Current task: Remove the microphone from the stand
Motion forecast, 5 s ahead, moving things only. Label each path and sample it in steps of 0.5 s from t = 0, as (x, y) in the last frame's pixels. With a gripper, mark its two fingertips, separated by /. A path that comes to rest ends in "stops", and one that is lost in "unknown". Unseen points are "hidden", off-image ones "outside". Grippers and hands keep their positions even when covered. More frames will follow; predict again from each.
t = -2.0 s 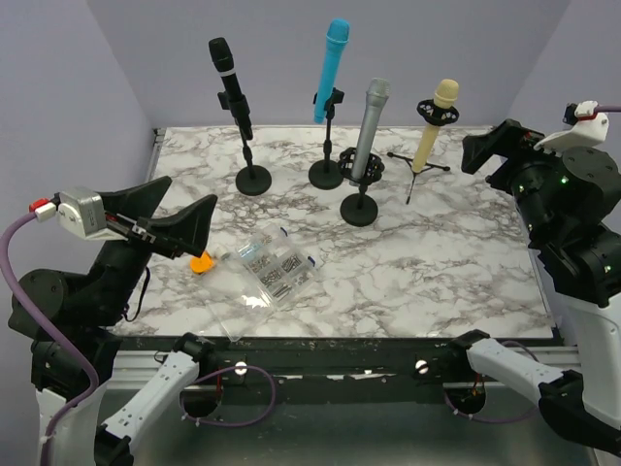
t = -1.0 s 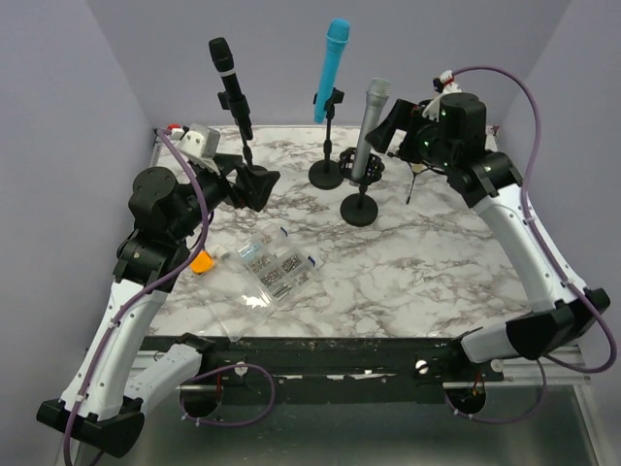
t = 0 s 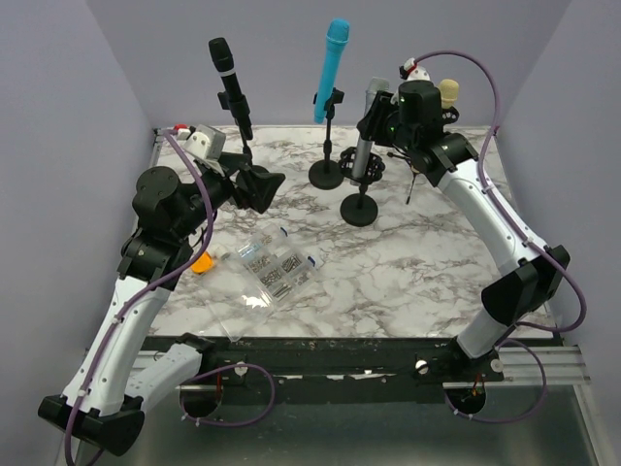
silver microphone: (369, 129) (372, 109) (437, 118) (448, 214) (386, 255) (350, 277) (337, 277) (331, 273) stops
robot's right gripper: (359, 125)/(373, 127) (363, 104)/(375, 106) (425, 113)/(438, 115) (445, 205)/(458, 210) (370, 258)/(380, 261) (344, 269)/(353, 271) (330, 269)/(339, 272) (325, 266)/(337, 270) (330, 259)/(351, 264) (365, 240)/(389, 247) (384, 188)/(400, 199)

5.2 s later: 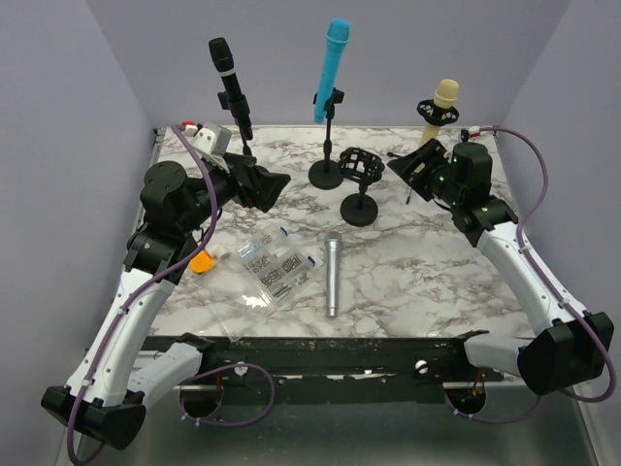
robot's right gripper: (390, 163)/(404, 177) (372, 151)/(383, 168) (370, 151)/(377, 164) (370, 155)/(376, 167) (371, 156)/(377, 167) (369, 170)/(376, 180) (369, 173)/(381, 187) (381, 183)/(399, 199) (425, 150)/(452, 164) (427, 127)/(458, 139) (444, 66)/(481, 81)

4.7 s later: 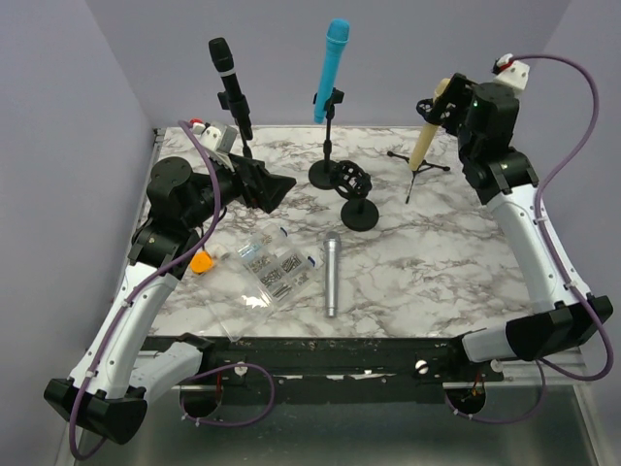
cream microphone: (431, 123) (431, 123) (436, 117) (467, 63) (503, 53) (431, 178) (375, 292) (365, 282) (355, 274) (347, 272) (344, 272)
robot's right gripper: (441, 98)/(475, 113) (432, 77)/(467, 89) (438, 83)/(457, 89) (476, 27)/(498, 36) (530, 14)/(550, 27) (434, 143)/(450, 148) (372, 256)/(383, 264) (359, 249)/(370, 256) (346, 238)/(357, 245) (344, 235)/(358, 244) (364, 229)/(382, 238)

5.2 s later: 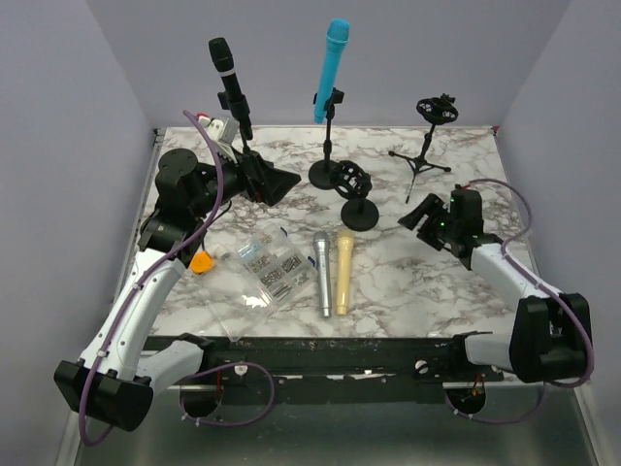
black tripod microphone stand: (428, 142) (428, 142) (428, 142) (427, 142) (426, 143) (419, 148) (414, 153) (412, 153) (412, 153) (412, 152) (425, 143)
robot's right gripper: (401, 221)/(418, 234) (432, 215)/(442, 233) (439, 176)/(443, 188) (445, 149)/(446, 153) (440, 155)/(441, 160) (436, 174)/(438, 179) (426, 189)/(432, 199) (428, 195)/(445, 203) (413, 193)/(430, 195) (421, 197)/(428, 198) (430, 200)/(433, 201)

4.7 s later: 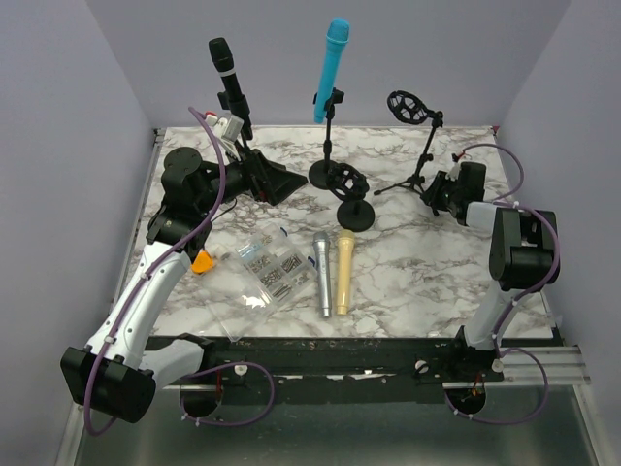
black tripod microphone stand: (416, 145) (432, 142) (432, 140) (427, 139) stops
robot's right gripper: (424, 197)/(429, 198) (431, 204)/(434, 205) (405, 205)/(407, 207) (399, 213)/(414, 227) (425, 201)/(435, 214) (428, 183)/(424, 192) (433, 167)/(433, 176) (433, 168)/(433, 175) (429, 170)/(429, 176) (428, 171)/(428, 173) (424, 169)/(428, 171)

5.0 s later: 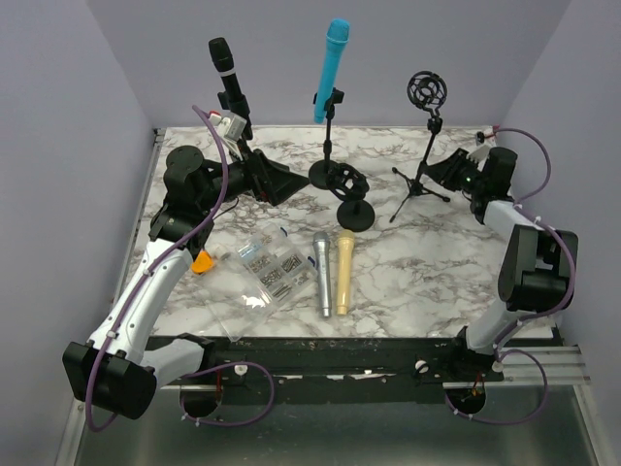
robot's right gripper: (424, 170)/(428, 171) (422, 170)/(427, 170) (415, 167)/(440, 170) (417, 182)/(427, 194) (424, 174)/(424, 185) (424, 170)/(423, 177) (424, 171)/(423, 175) (432, 166)/(434, 169) (430, 171)/(433, 174) (427, 171)/(431, 173) (422, 168)/(439, 175)

